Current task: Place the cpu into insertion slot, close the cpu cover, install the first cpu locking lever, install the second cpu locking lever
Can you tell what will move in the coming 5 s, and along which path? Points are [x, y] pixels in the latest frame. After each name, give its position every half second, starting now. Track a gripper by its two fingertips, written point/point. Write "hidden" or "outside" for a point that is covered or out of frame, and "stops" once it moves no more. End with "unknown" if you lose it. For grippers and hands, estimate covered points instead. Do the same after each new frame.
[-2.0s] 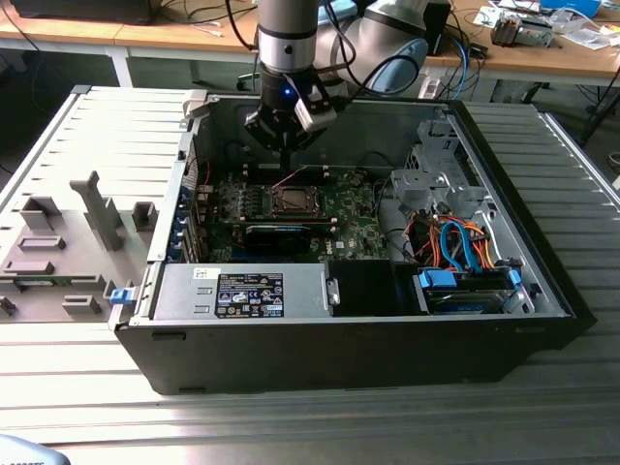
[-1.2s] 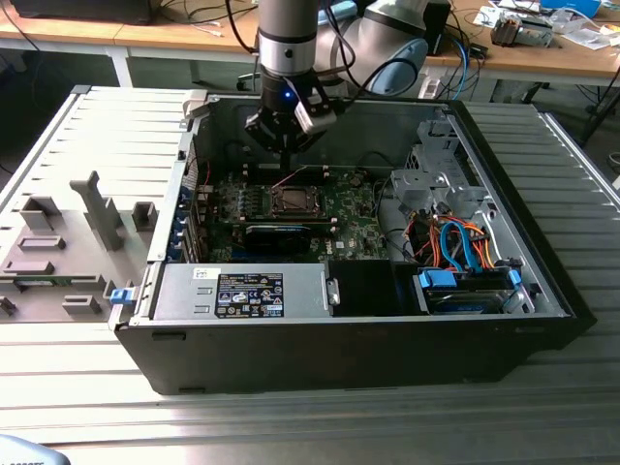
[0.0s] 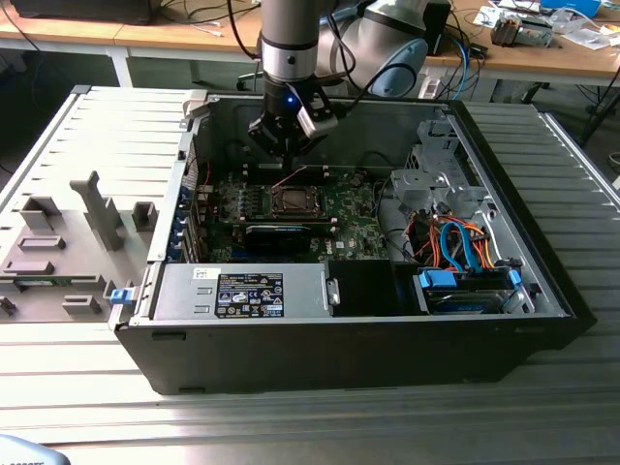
gripper: [288, 175]/[287, 175] [289, 176]/[289, 176] [291, 177]/[291, 177] [294, 179]/[294, 179] [298, 183]/[297, 183] [300, 184]/[299, 184] stops

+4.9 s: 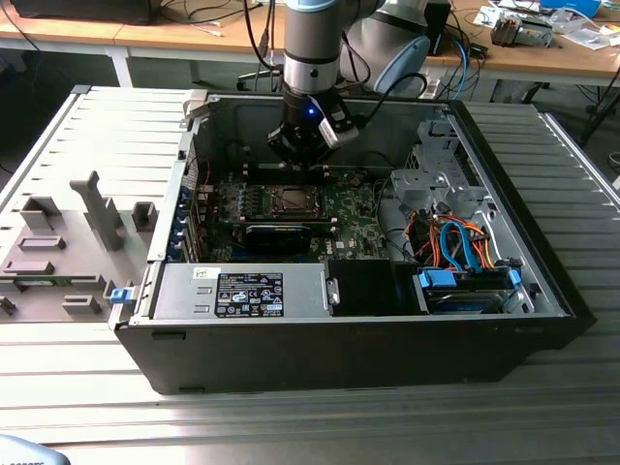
gripper: [304, 182]/[304, 182] [304, 188]/[304, 188] [305, 195]/[305, 195] [306, 201]/[305, 201] [306, 196]/[306, 196] [306, 191]/[306, 191] [306, 190]/[306, 190] [306, 190]/[306, 190] [307, 190]/[306, 190] [308, 195]/[307, 195] [309, 205]/[308, 205]

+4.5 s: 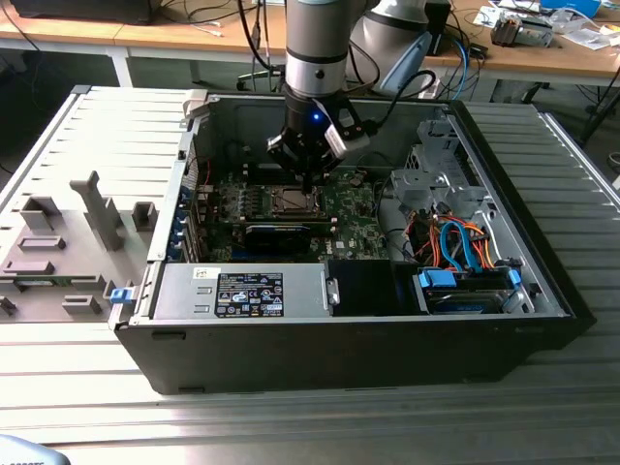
gripper: [308, 195]/[307, 195] [309, 205]/[308, 205] [308, 203]/[308, 203] [302, 206]/[302, 206] [295, 209]/[294, 209] [289, 210]/[288, 210] [280, 212]/[280, 212] [275, 215]/[274, 215] stops

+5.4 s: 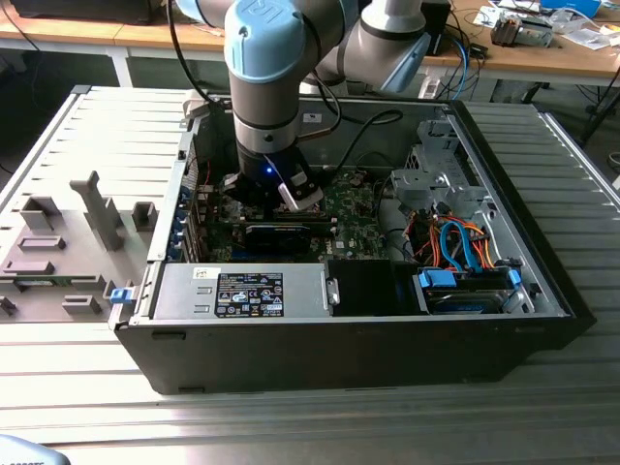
gripper: [271, 218]/[270, 218] [270, 219]/[270, 219] [270, 218]/[270, 218] [270, 218]/[269, 218] [270, 218]/[269, 218] [276, 218]/[276, 218] [290, 212]/[289, 212] [294, 208]/[293, 208] [296, 201]/[296, 201] [297, 191]/[296, 191] [297, 190]/[296, 190]

